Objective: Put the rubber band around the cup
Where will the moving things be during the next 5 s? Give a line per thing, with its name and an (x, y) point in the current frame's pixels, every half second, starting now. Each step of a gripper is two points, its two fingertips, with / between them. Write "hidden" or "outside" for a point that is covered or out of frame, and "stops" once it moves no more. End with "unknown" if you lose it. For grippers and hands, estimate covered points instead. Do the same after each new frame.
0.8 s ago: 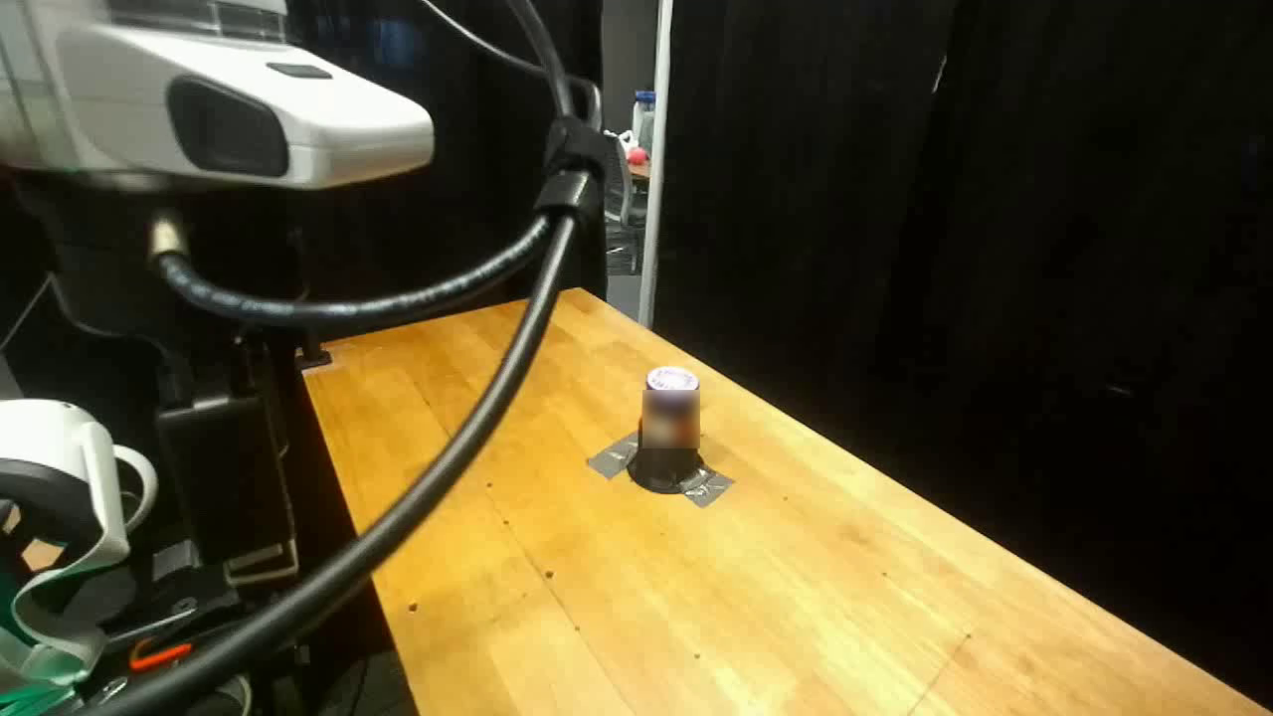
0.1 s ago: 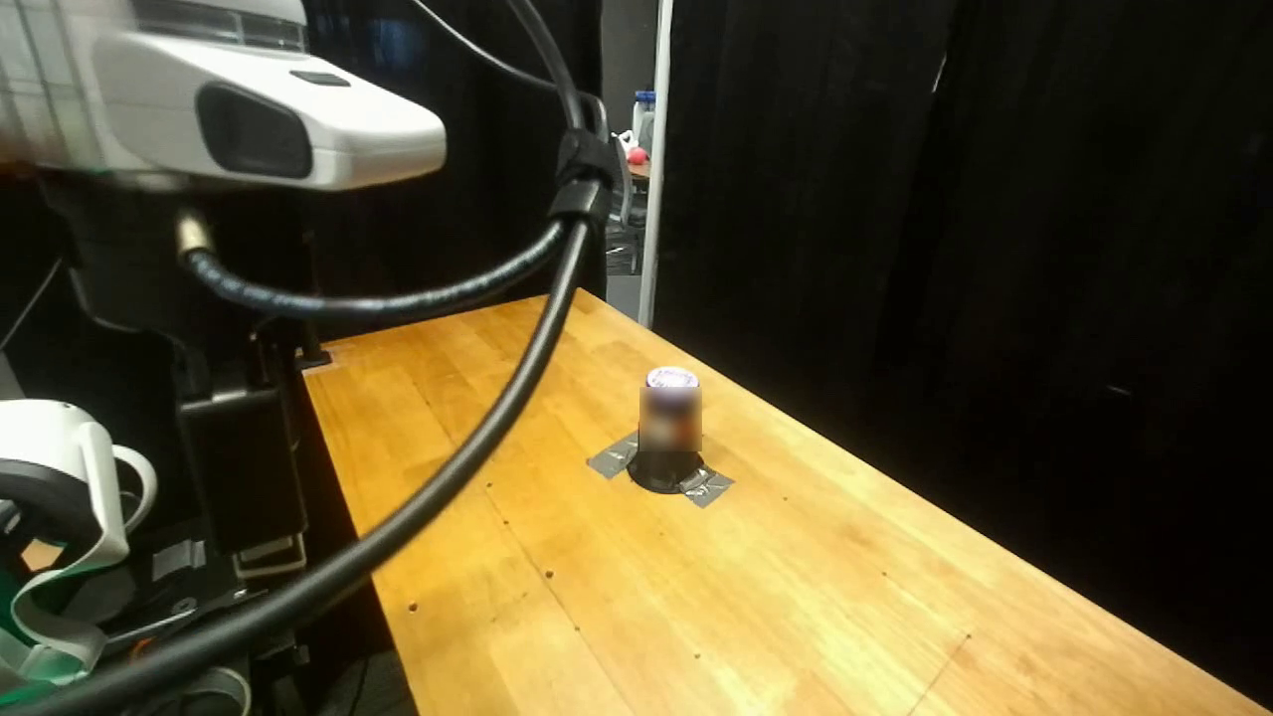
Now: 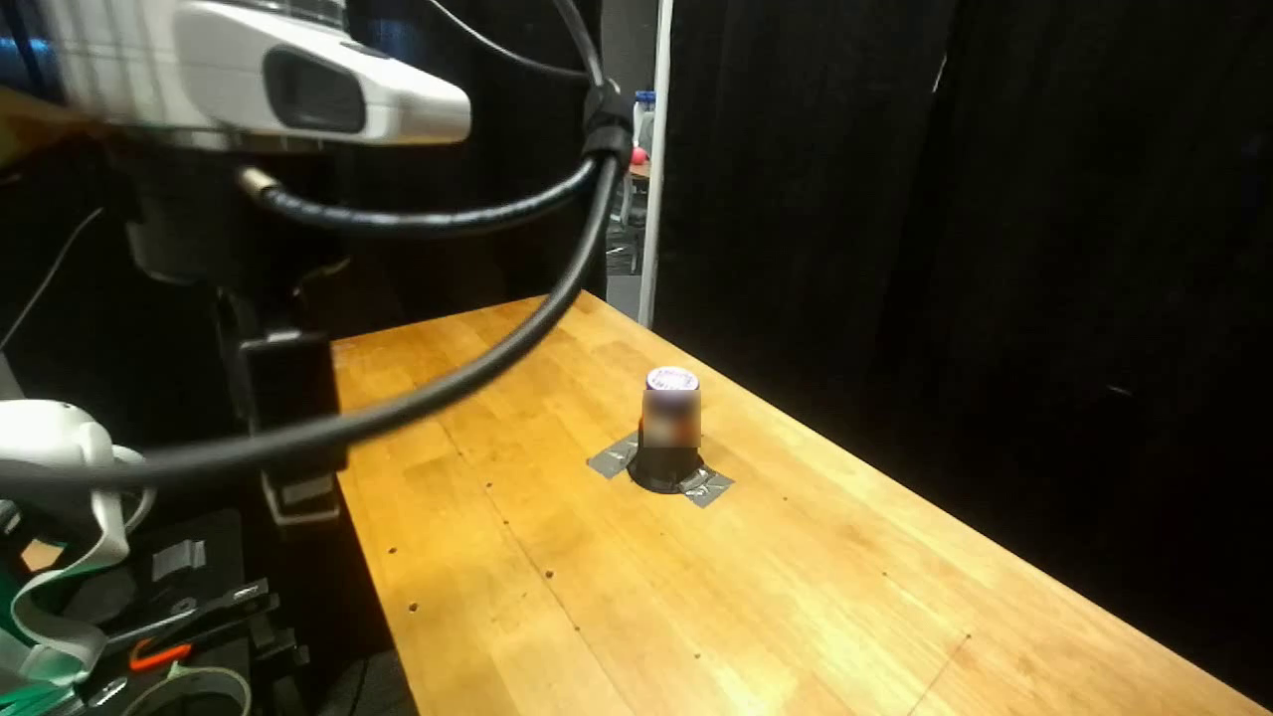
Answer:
thin rubber band: (288, 493) (433, 359) (569, 310) (645, 326) (675, 350) (689, 372) (683, 387) (668, 398) stops
gripper: (313, 530)/(282, 441) (457, 372)/(391, 347) (604, 327)/(547, 314) (681, 341)/(628, 324) (704, 378)/(653, 356) (718, 393)/(667, 371) (714, 407)/(664, 384) (692, 422)/(641, 395) (678, 436)/(627, 407) (652, 444)/(626, 427) (636, 424)/(633, 422)

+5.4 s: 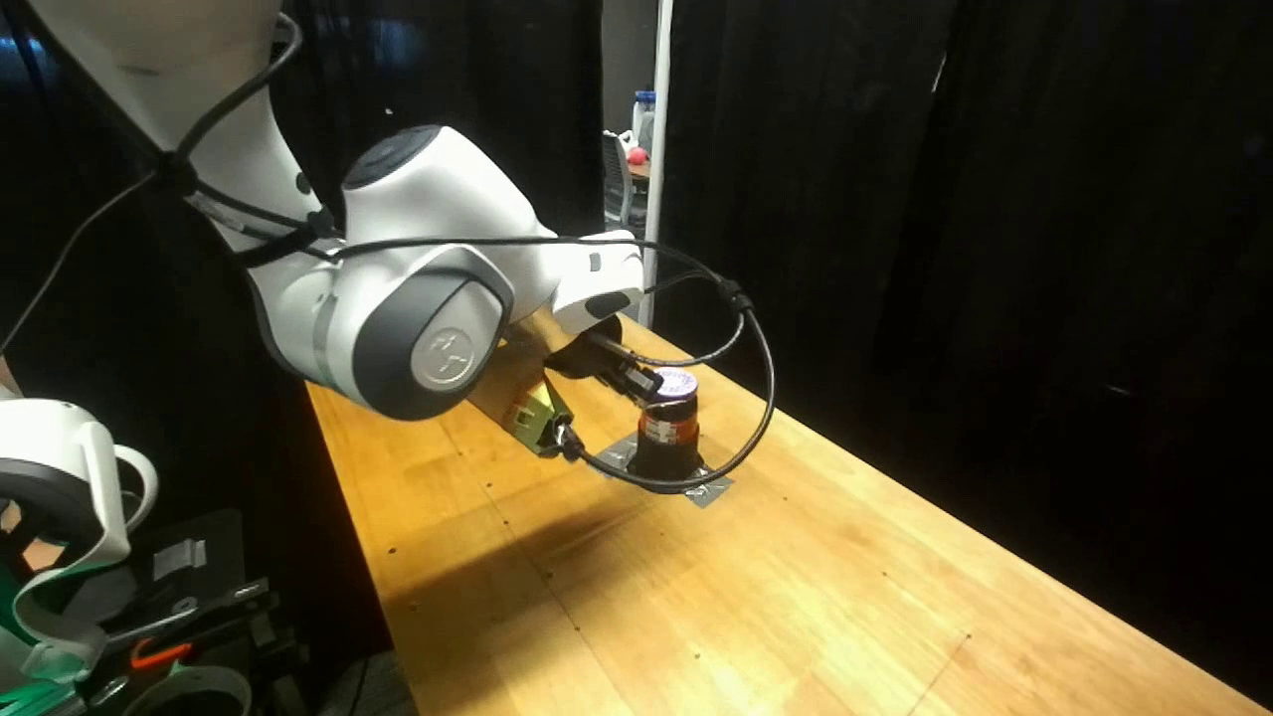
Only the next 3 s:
gripper: (648, 403)/(642, 400) (583, 386)/(577, 384) (578, 393)/(571, 390) (599, 378)/(594, 377) (626, 380)/(591, 370) (650, 381)/(595, 363) (659, 374)/(620, 360)

